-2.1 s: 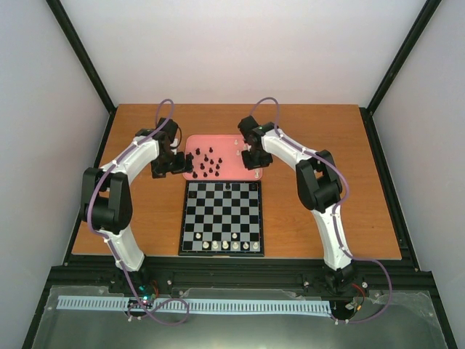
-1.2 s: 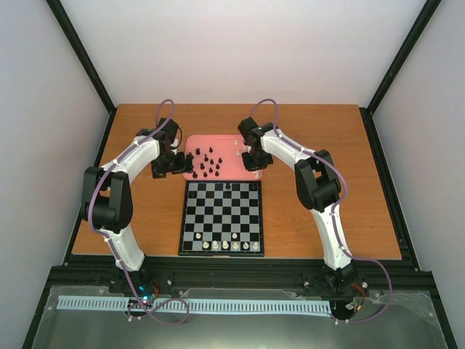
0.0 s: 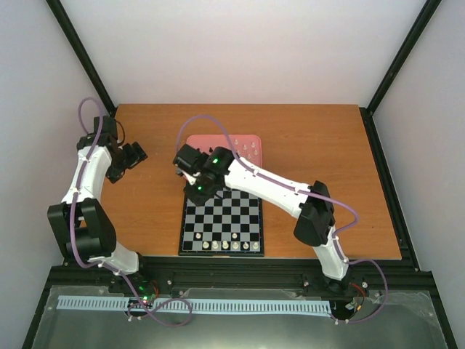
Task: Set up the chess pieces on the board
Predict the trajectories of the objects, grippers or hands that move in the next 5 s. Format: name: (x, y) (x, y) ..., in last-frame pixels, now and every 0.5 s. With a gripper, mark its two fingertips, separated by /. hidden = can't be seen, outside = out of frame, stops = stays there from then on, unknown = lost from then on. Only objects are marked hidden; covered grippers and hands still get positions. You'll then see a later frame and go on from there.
robot's right gripper: (197, 197)/(199, 196) (183, 235)/(184, 233) (185, 241)/(187, 240) (186, 245)/(188, 243) (186, 245)/(187, 244) (184, 247)/(188, 241) (182, 241)/(188, 232) (214, 165)/(224, 160) (251, 158)/(259, 156) (254, 174)/(261, 172) (255, 175)/(259, 173)

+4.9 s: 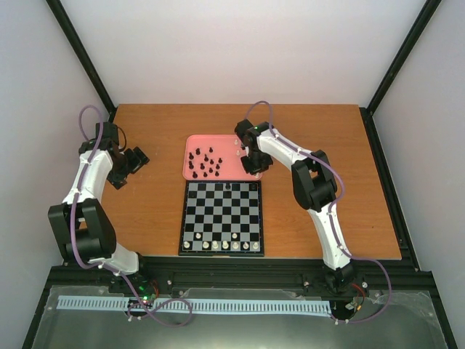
robot's right gripper: (254, 174)/(259, 173) (256, 177)/(259, 176) (254, 167)/(256, 167) (222, 172)/(224, 171) (199, 232)/(200, 230) (192, 241)/(194, 240) (192, 244)/(193, 243) (194, 246)/(195, 245) stops

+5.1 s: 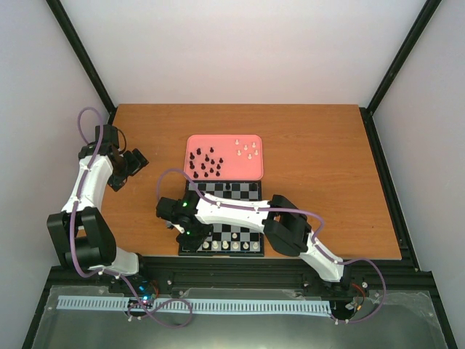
robot's left gripper: (124, 182)/(145, 165) (124, 182)/(145, 165) (124, 182)/(144, 164) (125, 174)/(148, 158) (133, 174)/(156, 160) (134, 173)/(157, 160) (135, 174)/(157, 161) stops
robot's right gripper: (195, 247)/(197, 243) (194, 247)/(198, 241) (192, 222)/(199, 214) (239, 144)/(249, 141) (246, 147)/(254, 145) (247, 156)/(253, 154) (248, 158)/(253, 156) (248, 157)/(250, 156) (248, 148)/(249, 147) (251, 156)/(252, 156) (257, 204)/(258, 203)

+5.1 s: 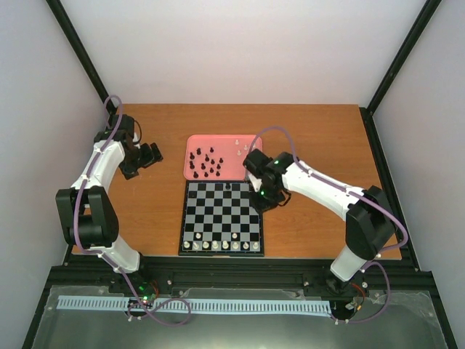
robot's right gripper: (259, 211)/(260, 210) (262, 226)/(264, 225) (253, 232)/(254, 231) (253, 234)/(255, 233) (255, 237)/(257, 236) (254, 238)/(258, 236) (253, 235)/(260, 230) (252, 226)/(260, 221) (249, 188)/(257, 186) (249, 151)/(258, 150) (253, 150)/(261, 149)

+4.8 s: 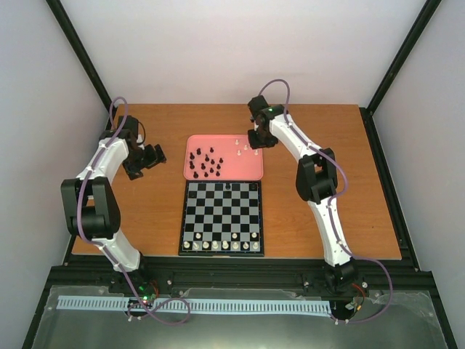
white pawn: (256, 152) (256, 152) hidden hidden hidden hidden hidden hidden hidden hidden (245, 236)
robot's right gripper: (254, 148)/(263, 147) (252, 153)/(259, 152) (253, 153)/(256, 152) (253, 154)/(255, 153) (244, 178)/(245, 178) (246, 223)/(248, 222) (241, 233)/(242, 232) (242, 235)/(243, 234) (242, 236)/(245, 235) (242, 236)/(247, 232) (233, 212)/(242, 206)

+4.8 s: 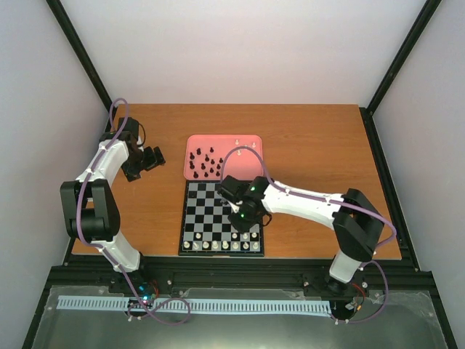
robot's right gripper: (238, 228)/(246, 223) (239, 151)/(250, 148) (239, 146)/(247, 145) (232, 152)/(240, 150) (234, 152)/(240, 151) (235, 153)/(240, 152) (237, 152)/(239, 152) (227, 163)/(229, 162) (227, 217)/(228, 216) (222, 229)/(223, 228) (221, 232)/(223, 230)

